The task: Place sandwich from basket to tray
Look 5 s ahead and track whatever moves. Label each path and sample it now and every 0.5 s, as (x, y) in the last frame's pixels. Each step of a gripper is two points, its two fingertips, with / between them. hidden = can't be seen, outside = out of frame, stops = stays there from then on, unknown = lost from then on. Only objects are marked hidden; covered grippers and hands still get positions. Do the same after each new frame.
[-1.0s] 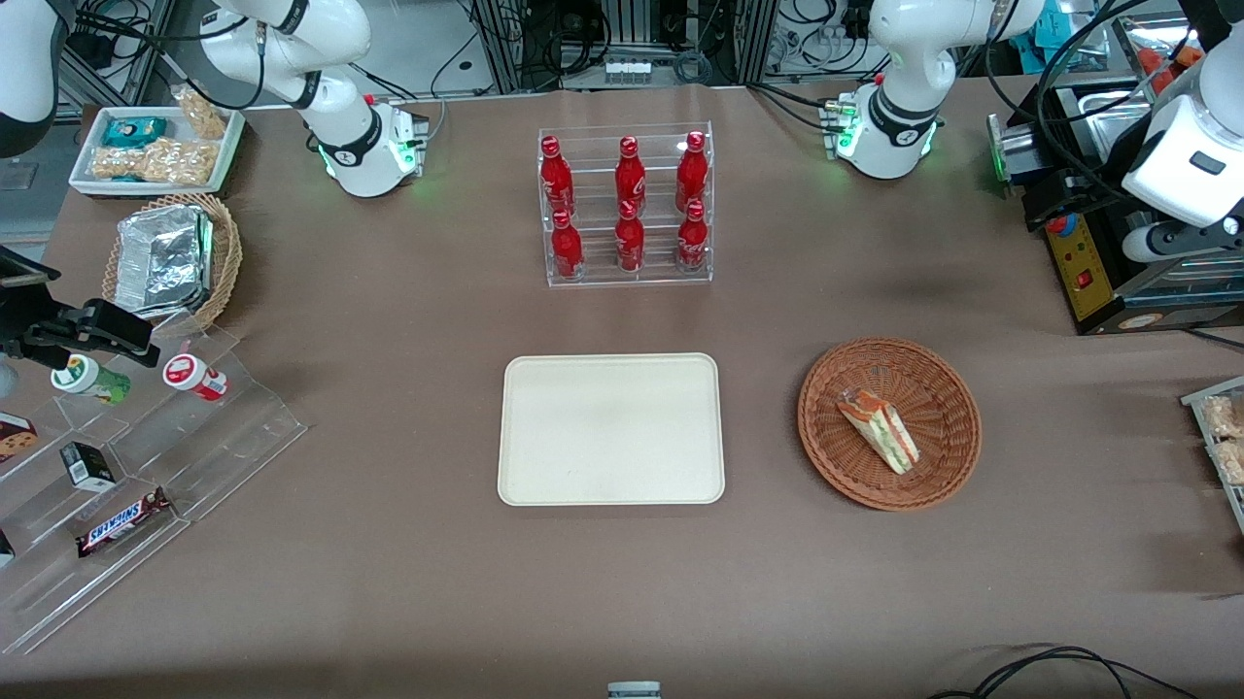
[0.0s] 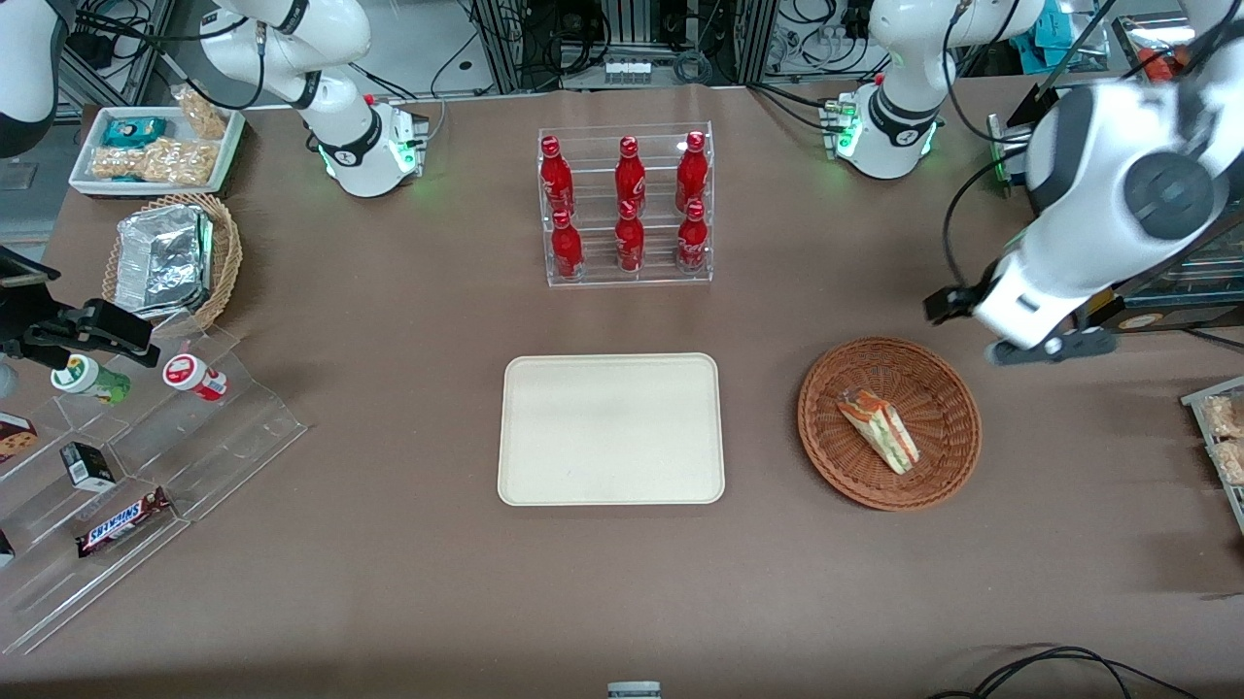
wrapped triangular sandwich: (881, 431) (881, 431) (881, 431) (881, 431) (881, 431) (881, 431) (881, 431) (835, 420) (722, 391) (670, 396) (623, 404)
gripper: (938, 318)/(1004, 310) (893, 386)/(944, 364) (873, 413)/(915, 385) (872, 417)/(910, 388) (883, 436)/(917, 400) (870, 437)/(900, 398) (870, 436)/(889, 409) (836, 413)/(844, 405) (713, 359)/(719, 357) (624, 380)/(632, 379) (588, 397)/(619, 394)

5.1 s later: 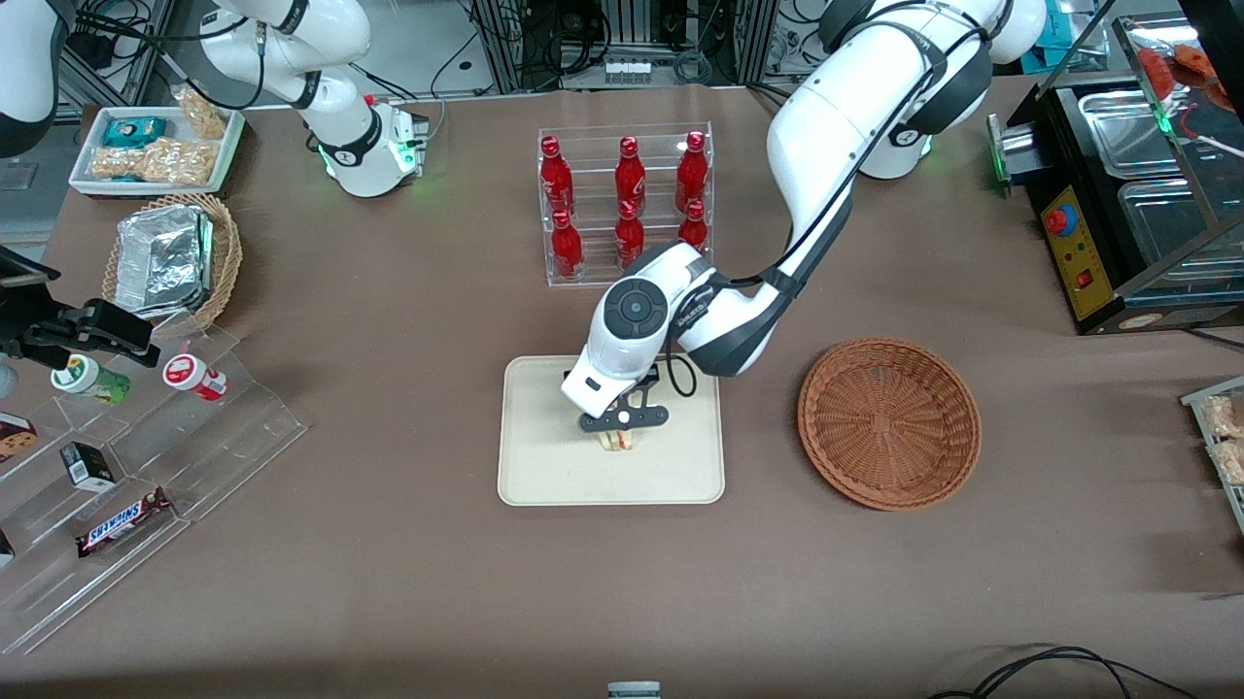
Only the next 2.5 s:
gripper: (589, 397)/(623, 393) (645, 370)/(707, 354) (856, 300)/(928, 279) (989, 252)/(1068, 233) (974, 253)/(1053, 235) (1019, 241)/(1101, 227)

